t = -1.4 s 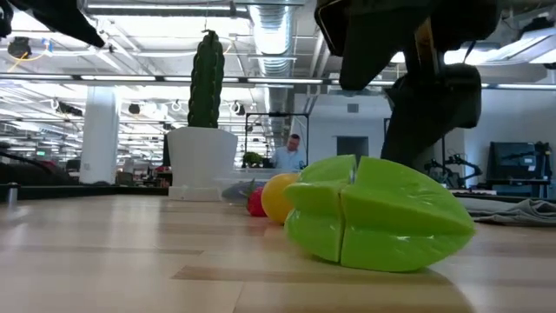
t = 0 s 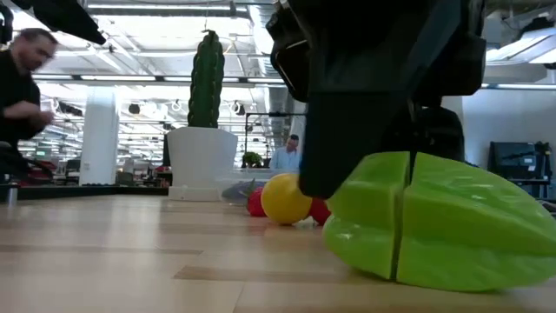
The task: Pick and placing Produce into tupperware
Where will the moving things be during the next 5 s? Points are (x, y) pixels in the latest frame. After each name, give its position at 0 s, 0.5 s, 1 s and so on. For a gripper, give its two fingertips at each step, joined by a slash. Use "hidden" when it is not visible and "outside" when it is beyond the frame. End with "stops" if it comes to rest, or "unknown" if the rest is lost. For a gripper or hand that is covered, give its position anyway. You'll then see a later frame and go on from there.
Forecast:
green toy starfruit: (440, 222) (444, 220) (448, 218) (448, 216) (440, 211) (419, 191) (352, 118) (280, 45) (256, 35) (246, 38) (257, 64)
robot's right gripper: (318, 190)/(367, 249) (379, 217)/(405, 259) (401, 229)/(419, 263) (405, 234)/(420, 263) (393, 215)/(411, 250) (349, 185)/(378, 236) (279, 78)/(316, 159) (237, 5)/(266, 75) outside/(238, 56) (222, 5)/(240, 52) (238, 50)/(252, 77)

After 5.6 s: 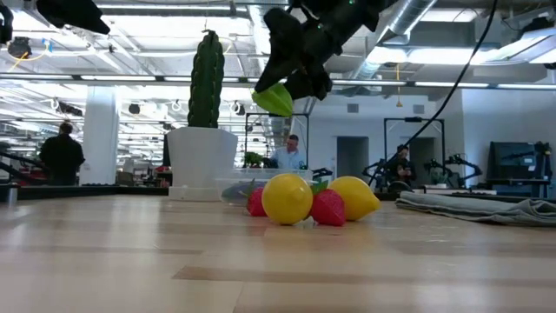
green toy starfruit: (273, 99) (279, 109) (275, 141) (272, 144) (269, 148) (266, 154) (262, 173) (259, 188) stops
robot's left gripper: (110, 31)/(102, 17) (112, 28)/(105, 15) (113, 27)/(107, 13) (114, 25)/(108, 11) (114, 25)/(108, 10) (114, 24)/(108, 10) (114, 24)/(108, 9) (117, 21)/(111, 6) (120, 16)/outside (126, 9)/outside (130, 5)/outside
robot's right gripper: (258, 89)/(271, 104) (265, 102)/(277, 114) (259, 135)/(273, 145) (250, 142)/(265, 152) (252, 143)/(266, 153) (251, 143)/(266, 153) (250, 141)/(267, 154) (261, 125)/(276, 138) (276, 52)/(287, 71) outside/(318, 15) outside

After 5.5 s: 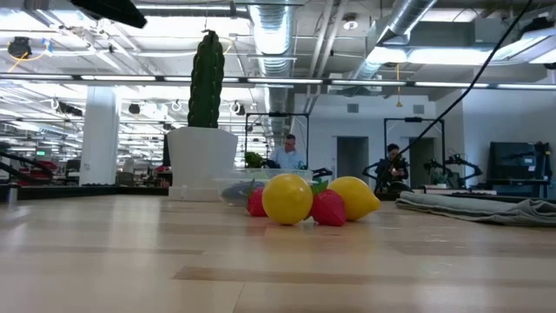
robot's left gripper: (146, 23)/(126, 5) (194, 27)/(182, 11) (200, 29)/(189, 12) (201, 32)/(192, 14) (200, 34)/(190, 16) (191, 48)/(179, 35) (196, 57)/(187, 46) (201, 66)/(190, 58) (226, 117)/(209, 115) (260, 139)/(243, 143) (265, 149)/(248, 151)
robot's right gripper: outside outside outside outside outside outside outside (365, 23)/(356, 55) outside/(350, 29) (380, 11)/(359, 46) (375, 15)/(358, 53)

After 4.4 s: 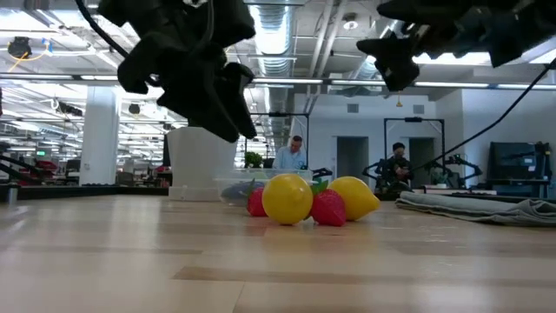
red toy strawberry: (261, 201) (261, 201) (261, 201) (261, 201) (261, 201) (261, 201) (261, 201) (261, 201) (261, 201) (261, 201) (277, 164)
robot's left gripper: (254, 135)/(238, 139) (266, 144)/(250, 146) (266, 154)/(250, 157) (277, 181)/(262, 188) (275, 182)/(259, 188) (274, 198)/(259, 204) (273, 199)/(259, 204) (269, 201)/(255, 205) (268, 214)/(255, 217) (270, 213)/(261, 214) (285, 179)/(278, 177)
robot's right gripper: (378, 10)/(358, 46) (377, 14)/(359, 52) (374, 18)/(358, 56) (374, 24)/(358, 61) (378, 19)/(361, 58) (379, 17)/(361, 56) (378, 18)/(361, 56) (377, 19)/(360, 58) (377, 21)/(360, 59) (377, 22)/(360, 59) (378, 30)/(362, 68)

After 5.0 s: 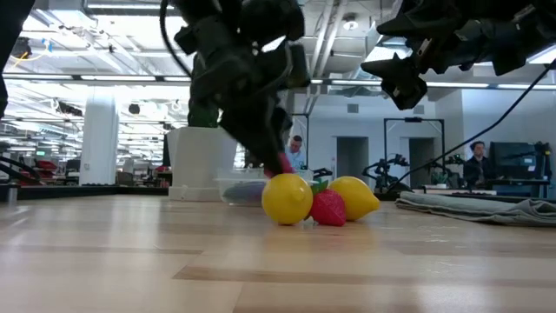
red toy strawberry: (277, 164) (286, 109) (289, 117) (288, 121) (286, 128) (284, 139) (290, 150) (291, 152) hidden hidden hidden
robot's left gripper: (285, 179)/(278, 177) (295, 119)/(291, 117) (295, 126)/(294, 125) (291, 130)/(291, 130) (294, 129)/(295, 129) (287, 148)/(288, 148) (296, 159)/(298, 159) (296, 159)/(297, 159) (295, 160)/(298, 159) (302, 109)/(300, 97) (263, 55)/(250, 35)
robot's right gripper: (378, 30)/(362, 68) (378, 31)/(362, 68) (378, 30)/(363, 68) (378, 30)/(363, 68) (378, 30)/(363, 68) (375, 32)/(361, 69) (375, 32)/(361, 70) (375, 33)/(361, 70) (375, 33)/(361, 70) (367, 18)/(356, 59) (398, 18)/(381, 65)

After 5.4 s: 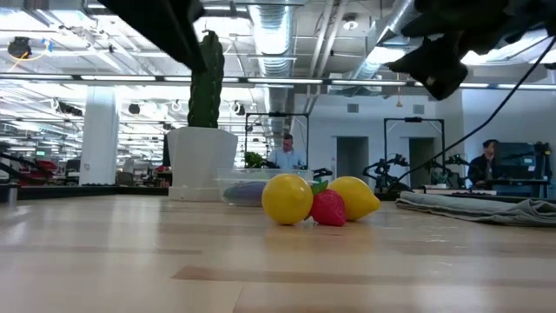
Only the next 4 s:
yellow toy lemon: (287, 198) (287, 198) (287, 198) (287, 198) (287, 198) (287, 198) (281, 198) (250, 198) (220, 198)
yellow toy lemon: (351, 198) (351, 198) (351, 198) (351, 198) (351, 198) (350, 198) (334, 198) (308, 197) (306, 197)
red toy strawberry: (327, 207) (327, 207) (327, 207) (327, 207) (327, 207) (328, 207) (345, 210) (354, 211) (354, 211)
robot's left gripper: (206, 74)/(189, 64) (149, 73)/(141, 63) (131, 72)/(121, 61) (114, 69)/(103, 61) (111, 66)/(100, 56) stops
robot's right gripper: (402, 34)/(390, 69) (410, 82)/(403, 115) (349, 114)/(360, 142) (334, 153)/(354, 171) (335, 156)/(357, 174) (339, 157)/(362, 175) (338, 175)/(360, 190) (328, 175)/(348, 191) (328, 171)/(329, 178)

